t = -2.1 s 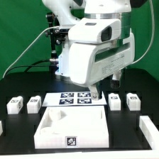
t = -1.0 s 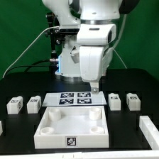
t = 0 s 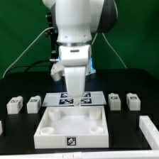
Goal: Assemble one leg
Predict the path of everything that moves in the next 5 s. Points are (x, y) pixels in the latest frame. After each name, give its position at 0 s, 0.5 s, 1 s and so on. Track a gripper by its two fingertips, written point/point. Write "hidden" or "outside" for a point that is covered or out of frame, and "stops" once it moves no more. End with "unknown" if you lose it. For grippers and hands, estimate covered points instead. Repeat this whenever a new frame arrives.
white square tabletop: (73, 127) (73, 127) (73, 126) (74, 125) (85, 128) (107, 134) (113, 135) stops
gripper: (78, 104)/(78, 95) (75, 117)/(76, 107) (75, 114)/(75, 110) (75, 112)/(75, 111) (85, 114)/(85, 113) (107, 122)/(107, 121) (107, 123)/(107, 122) (108, 127)/(106, 118) (108, 128)/(105, 118) (107, 122)/(107, 112) (124, 107)/(135, 99)

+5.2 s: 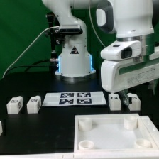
white table leg with markers: (133, 102) (133, 102) (133, 102) (133, 102) (133, 102) (133, 102) (134, 102) (135, 102) (135, 94) (135, 85) (133, 78)
gripper: (129, 104)/(146, 97) (130, 102)/(154, 98) (128, 97)/(151, 96) (126, 97)/(148, 95) (125, 99)/(147, 98) (126, 101)/(147, 101) (131, 101)/(142, 101) (132, 101)/(141, 101) (126, 90)/(137, 89) (127, 76)/(138, 75) (127, 79)/(140, 77)

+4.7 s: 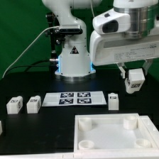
white table leg with markers: (135, 81) (131, 76) (136, 77) (144, 92) (146, 109) (145, 120) (143, 122) (144, 124) (145, 126) (143, 127) (143, 127)
gripper: (129, 78)/(141, 76) (124, 73)/(137, 71) (127, 69)/(142, 67) (135, 82)/(150, 80) (141, 110)/(155, 107) (136, 111)/(150, 109) (133, 114)/(148, 112) (135, 119)/(150, 117) (136, 118)/(151, 117) (127, 120)/(158, 117) (127, 120)/(158, 117)

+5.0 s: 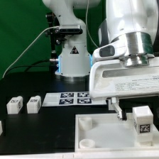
gripper: (127, 120)/(158, 117) (125, 104)/(158, 100) (119, 110)/(153, 106) (122, 121)/(157, 119) (132, 120)/(156, 120) (136, 119)/(151, 122) (137, 116)/(146, 123) (137, 115)/(145, 124) (133, 110)/outside (126, 115)/outside (125, 117)/(157, 118)

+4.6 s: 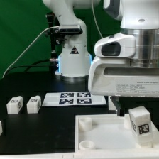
white square tabletop: (114, 135) (114, 135) (114, 135) (114, 135) (114, 135) (114, 135) (113, 135) (111, 135) (112, 135) stops
white table leg with markers: (141, 127) (142, 127) (143, 127) (144, 127) (145, 127) (145, 127) (144, 127) (141, 126) (141, 127) stops
gripper: (125, 116)/outside (126, 117)/(156, 119) (136, 116)/(150, 120) (152, 116)/(158, 123) (151, 114)/outside (140, 113)/outside (132, 117)/outside (130, 121)/(153, 122) (135, 121)/(149, 124) (133, 122)/(144, 127) (133, 122)/(144, 127)

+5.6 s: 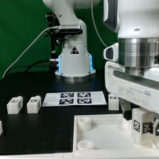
white square tabletop: (112, 136) (112, 136) (112, 136) (111, 136) (109, 136) (113, 135) (114, 135) (114, 135) (114, 135) (113, 134) (112, 132)
white table leg with markers: (143, 127) (143, 127) (142, 127) (140, 128) (137, 129) (142, 129) (144, 129) stops
gripper: (130, 120)/(153, 132) (124, 122)/(154, 129) (129, 114)/outside (121, 117)/(146, 115) (128, 115)/(144, 117) (140, 116)/(153, 122) (147, 116)/(151, 123) (144, 113)/(154, 127) (141, 114)/outside (137, 118)/outside (133, 121)/outside

